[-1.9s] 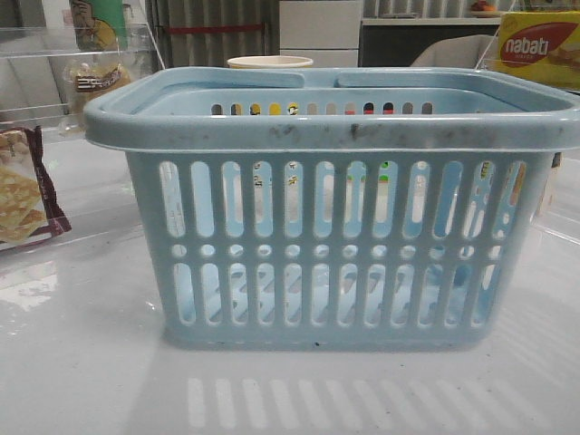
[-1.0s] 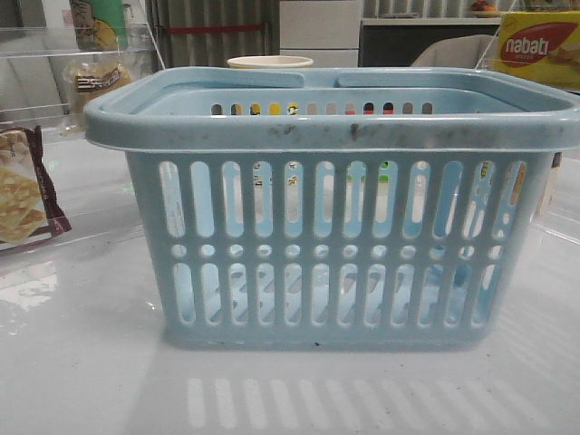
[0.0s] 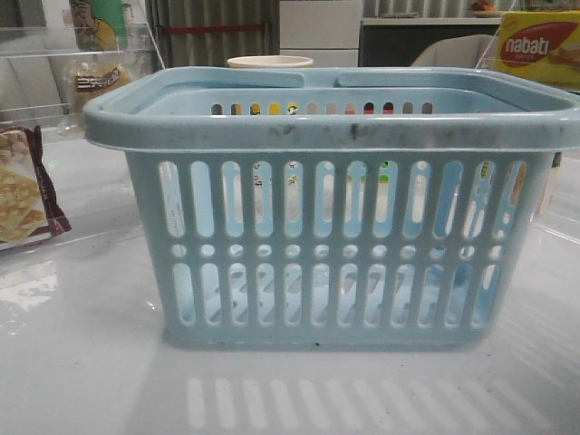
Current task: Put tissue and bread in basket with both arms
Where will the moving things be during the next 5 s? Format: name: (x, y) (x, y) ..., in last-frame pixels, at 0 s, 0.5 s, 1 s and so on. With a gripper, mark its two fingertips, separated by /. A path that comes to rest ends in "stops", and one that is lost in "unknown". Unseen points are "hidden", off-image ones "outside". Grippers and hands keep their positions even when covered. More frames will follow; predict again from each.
small black tissue pack: hidden hidden hidden hidden hidden hidden (340, 194) (407, 248) (421, 268) stops
left gripper: outside outside outside outside outside outside outside outside outside (71, 45)/(2, 29) (98, 68)/(26, 54)

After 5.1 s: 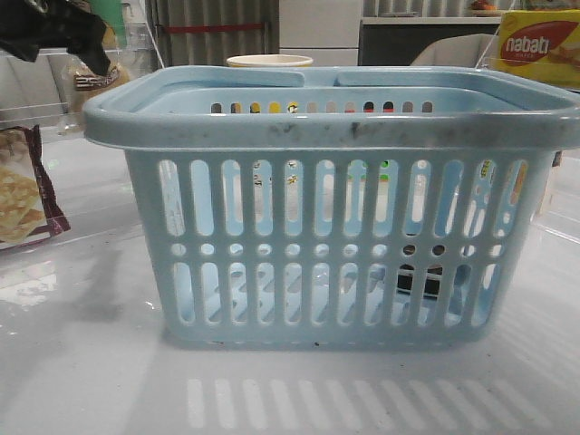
bread in clear wrapper: (98, 88) (98, 87) (111, 79) (186, 58) (261, 36) (275, 176) (273, 219) stops
left gripper: (104, 73)/(32, 60) (124, 77)/(97, 91) (135, 70)/(112, 84) (200, 42)/(184, 49) (266, 14)/(256, 14) (314, 25)/(266, 15) outside outside outside outside outside

